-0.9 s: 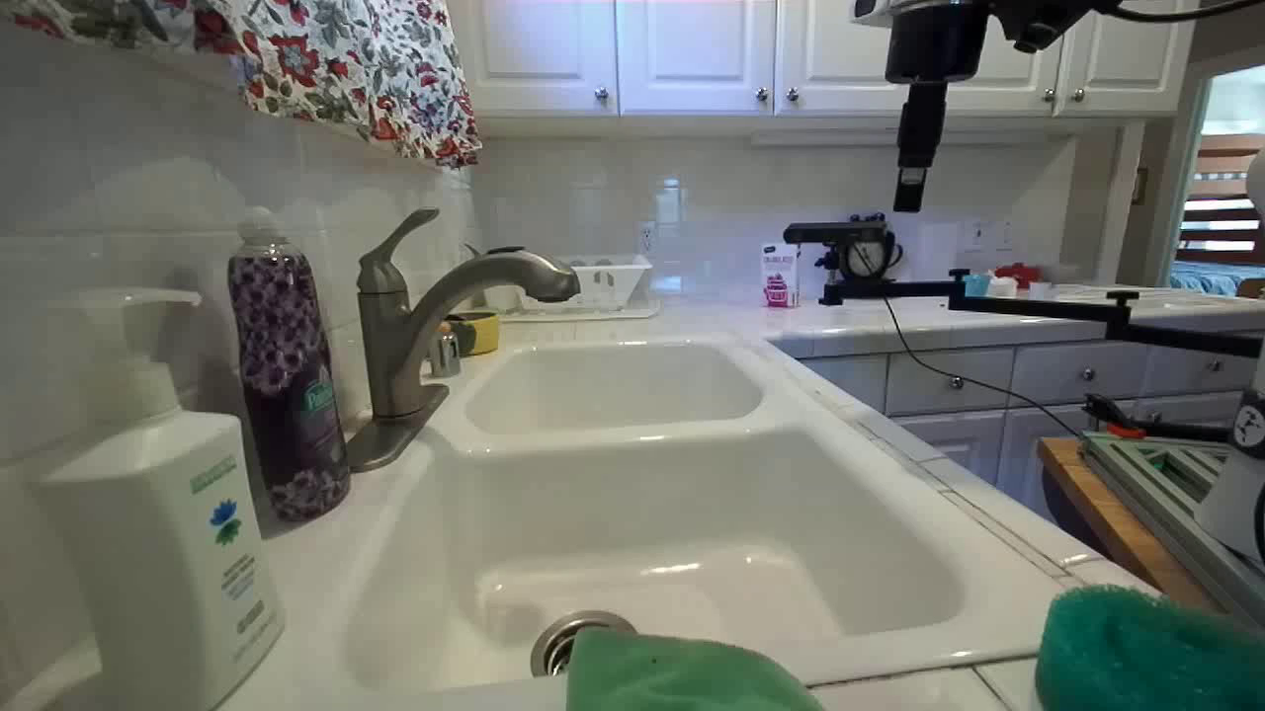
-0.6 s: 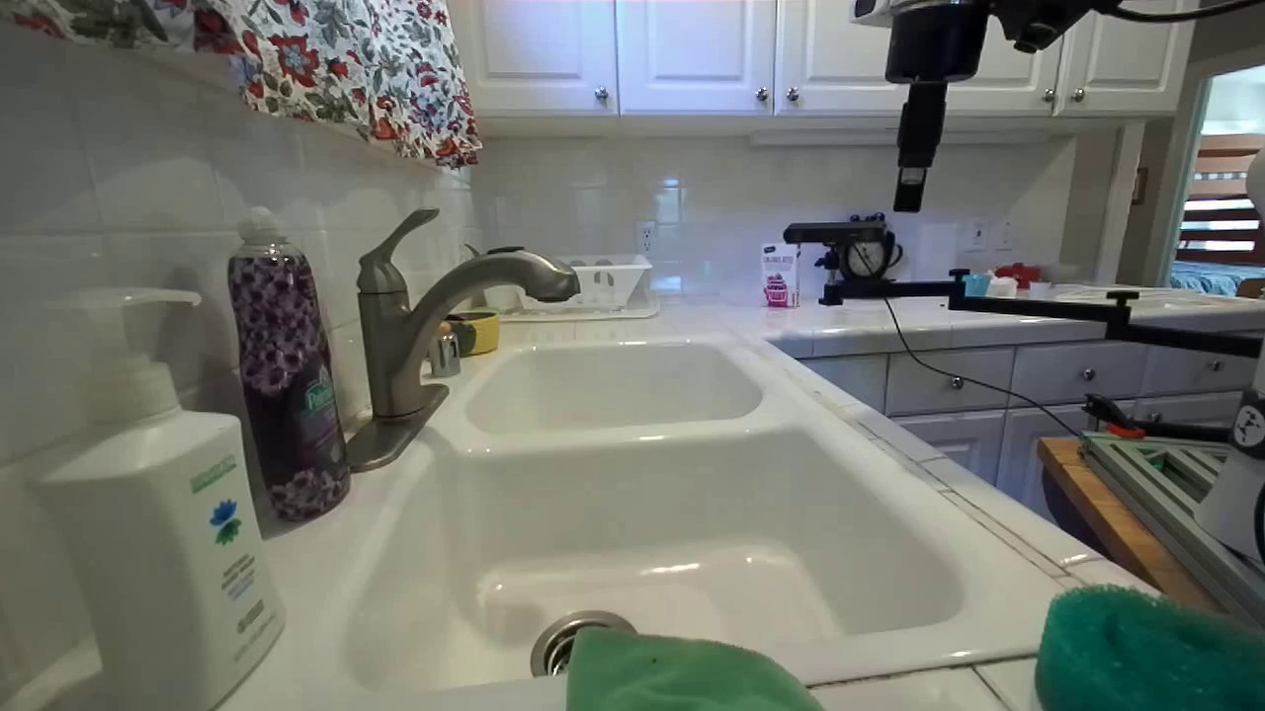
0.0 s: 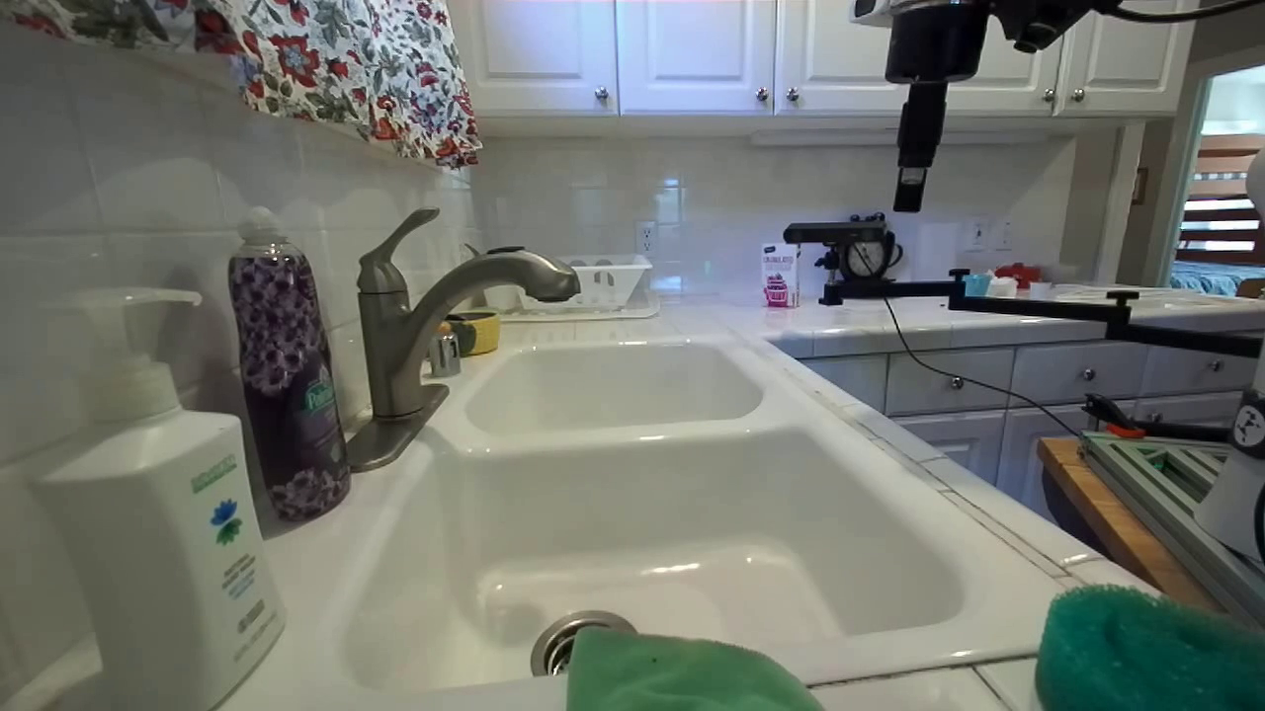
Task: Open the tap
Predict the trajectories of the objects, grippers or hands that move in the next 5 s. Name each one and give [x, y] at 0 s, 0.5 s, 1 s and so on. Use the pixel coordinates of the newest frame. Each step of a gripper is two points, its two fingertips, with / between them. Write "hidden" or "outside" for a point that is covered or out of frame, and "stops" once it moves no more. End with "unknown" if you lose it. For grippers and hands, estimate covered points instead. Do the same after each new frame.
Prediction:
gripper: [904, 206]/[904, 213] [904, 206]/[904, 213] [904, 206]/[904, 213] [886, 203]/[881, 211] [819, 177]/[799, 181] [820, 175]/[800, 180] [820, 175]/[801, 180] [745, 139]/[722, 135] [663, 143]/[638, 138] [611, 154]/[600, 160] [588, 164]/[583, 181]

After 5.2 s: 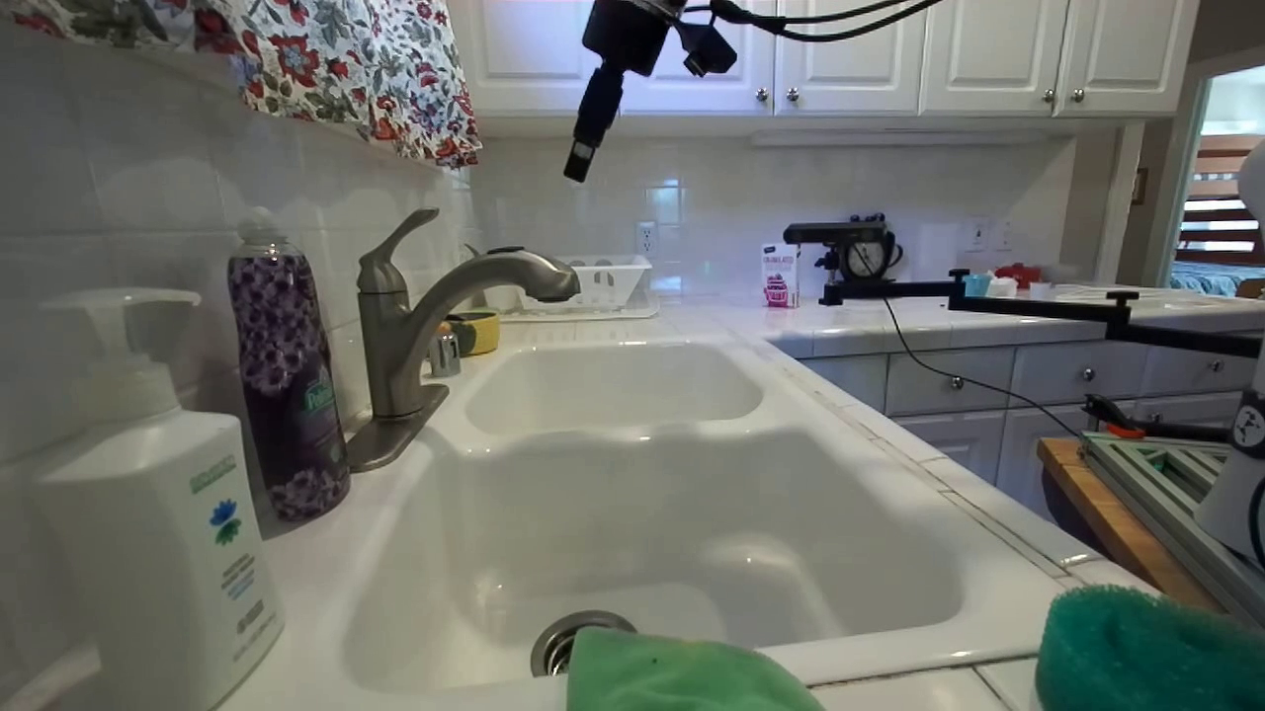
gripper: [580, 162]/[573, 178] [508, 153]/[511, 175] [467, 168]/[487, 204] [434, 172]/[465, 217] [424, 180]/[448, 216] [420, 191]/[443, 224] [422, 207]/[434, 224] [418, 202]/[426, 213] [421, 171]/[422, 172] [428, 175]/[430, 178] [427, 141]/[448, 168]

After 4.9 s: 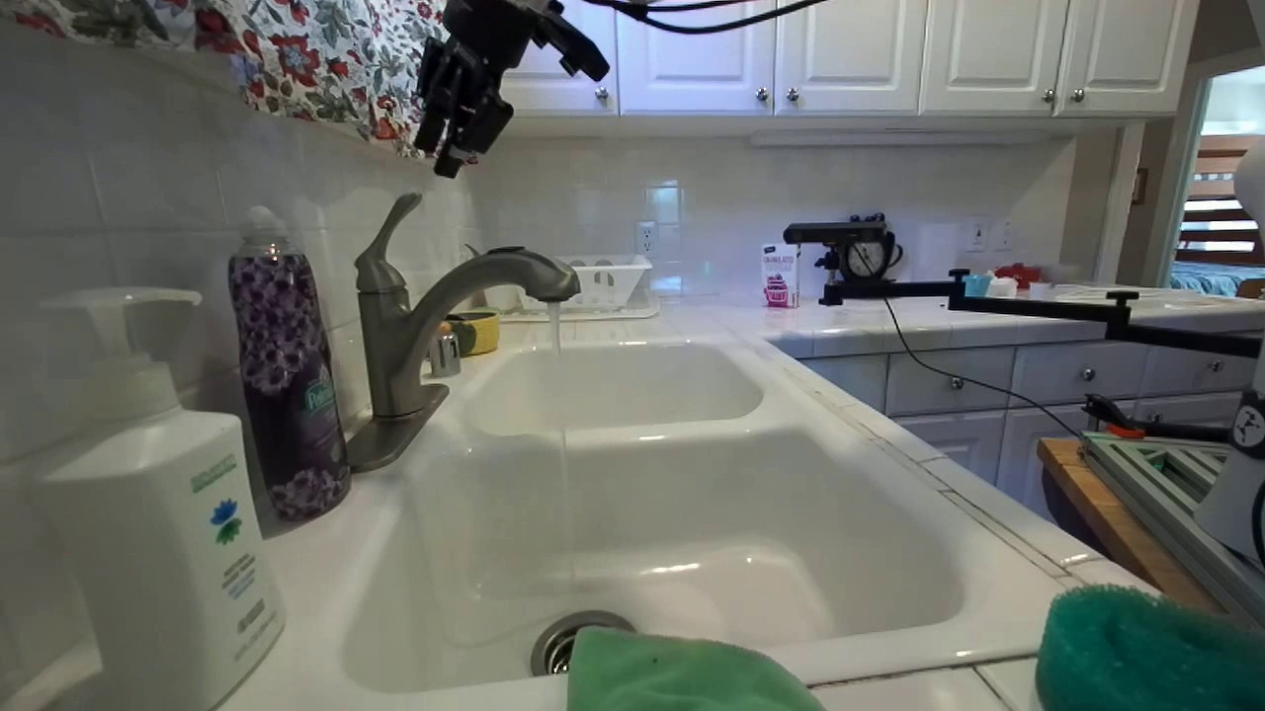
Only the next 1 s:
gripper: [423, 148]/[442, 172] [469, 138]/[504, 162] [504, 135]/[518, 139]

